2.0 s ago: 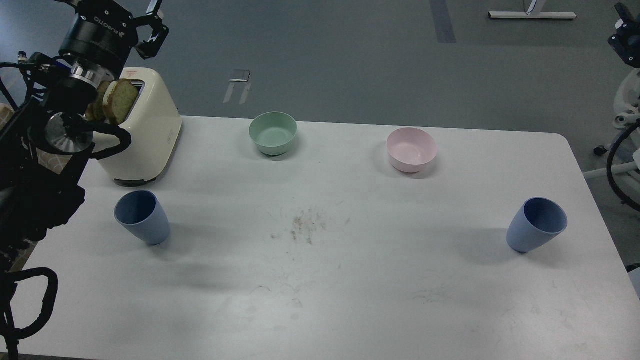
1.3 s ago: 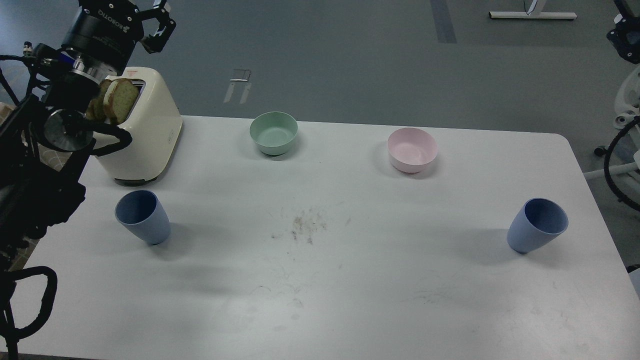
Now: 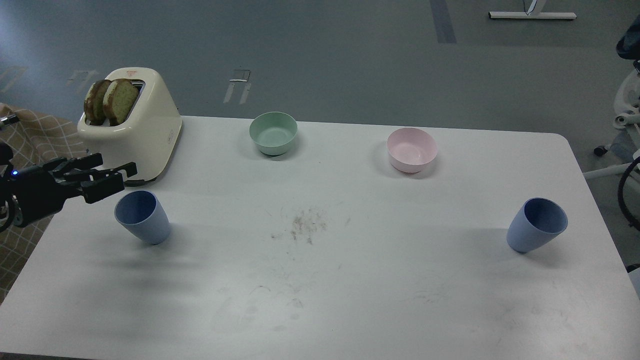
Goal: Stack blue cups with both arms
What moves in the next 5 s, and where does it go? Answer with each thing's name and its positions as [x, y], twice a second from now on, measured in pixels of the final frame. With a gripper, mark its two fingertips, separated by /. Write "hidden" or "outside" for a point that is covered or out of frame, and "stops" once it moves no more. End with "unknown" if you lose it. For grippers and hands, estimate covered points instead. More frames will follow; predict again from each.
blue cup: [143, 217] [143, 217] [141, 219] [155, 198] [236, 177] [305, 171] [318, 186] [326, 195] stops
robot's left gripper: [136, 169]/[105, 161] [129, 196]/[108, 191] [121, 202]/[121, 202] [131, 194]/[131, 194] [201, 133]/[201, 133] [303, 148]/[303, 148] [316, 168]/[316, 168] [322, 174]/[322, 174] [332, 180]/[321, 167] [338, 172]/[316, 147] outside/[275, 26]

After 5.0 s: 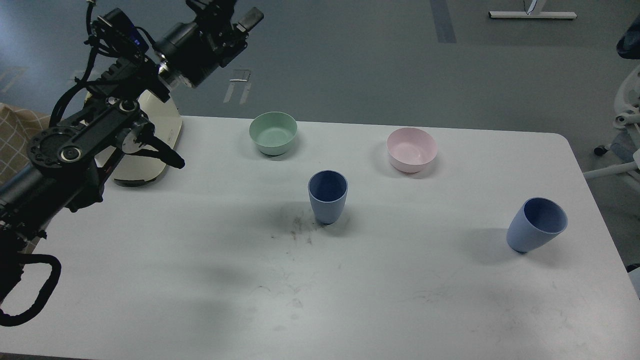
blue cup: [537, 224] [537, 224] [537, 224] [537, 224] [537, 224] [534, 214] [507, 167] [371, 134] [329, 159] [328, 169] [330, 181]
robot's left gripper: outside/[265, 13] outside outside outside outside outside outside outside stops
robot's right gripper: outside [593, 46]/[628, 64] [528, 160]/[573, 156] [531, 197]/[573, 191] [540, 207]/[558, 205] [551, 205]/[551, 205] [553, 127]/[553, 127] [400, 107]/[400, 107] [346, 142]/[346, 142] [342, 150]/[348, 148] [331, 149]/[367, 140]

